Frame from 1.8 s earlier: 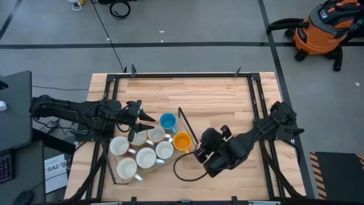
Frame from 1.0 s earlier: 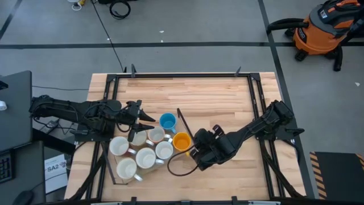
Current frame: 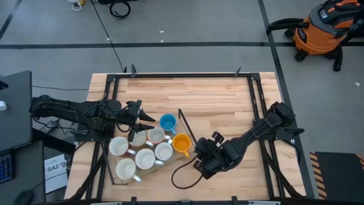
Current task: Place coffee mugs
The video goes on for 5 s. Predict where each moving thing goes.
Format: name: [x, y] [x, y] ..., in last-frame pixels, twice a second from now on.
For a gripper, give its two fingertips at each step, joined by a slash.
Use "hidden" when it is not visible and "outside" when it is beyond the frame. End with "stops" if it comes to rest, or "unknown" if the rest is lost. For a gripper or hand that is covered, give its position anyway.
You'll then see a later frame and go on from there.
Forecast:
tray with black handles: [149, 151] [148, 151] [148, 151] [149, 160] [153, 168] stops
blue mug: [168, 123] [167, 123] [167, 123] [173, 136] [179, 147] [180, 150] stops
yellow mug: [181, 143] [181, 143] [181, 144] [183, 160] [187, 174] [186, 177] stops
white mug with orange rim: [157, 137] [156, 137] [156, 137] [159, 147] [164, 158] stops
small white mug with dark rim: [164, 151] [163, 151] [163, 152] [163, 165] [166, 176] [166, 179] stops
cream mug with brown rim: [138, 140] [138, 140] [138, 140] [140, 146] [145, 154] stops
large white mug: [146, 159] [146, 159] [145, 160] [144, 169] [146, 179] stops
red and white mug: [120, 147] [119, 147] [119, 147] [121, 151] [125, 157] stops
large cream mug: [127, 170] [126, 170] [126, 170] [124, 176] [124, 183] stops
robot's right gripper: [198, 150]/[201, 146] [191, 147]/[195, 142] [193, 149]/[194, 148] [195, 168]/[196, 167] [199, 185]/[200, 183] [197, 189]/[199, 187] [197, 190]/[199, 188] [197, 192]/[200, 188] [205, 176]/[206, 170] [223, 137]/[222, 129] [231, 122]/[231, 115]

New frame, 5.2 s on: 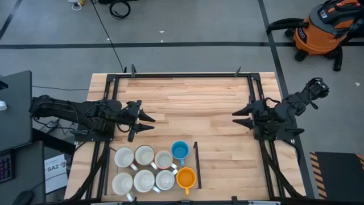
robot's left gripper: [156, 121]/[155, 127] [156, 121]/[155, 127] [156, 121]/[155, 127] [156, 121]/[155, 127] [156, 121]/[155, 127] [156, 121]/[155, 127] [156, 121]/[155, 127] [144, 117]/[142, 123] [137, 124]/[135, 131] [141, 126]/[139, 133] [144, 118]/[143, 124]
robot's right gripper: [232, 121]/[232, 115] [232, 125]/[231, 119] [228, 129]/[227, 124] [224, 124]/[223, 120] [221, 117]/[221, 112] [219, 116]/[220, 112] [223, 115]/[223, 110] stops

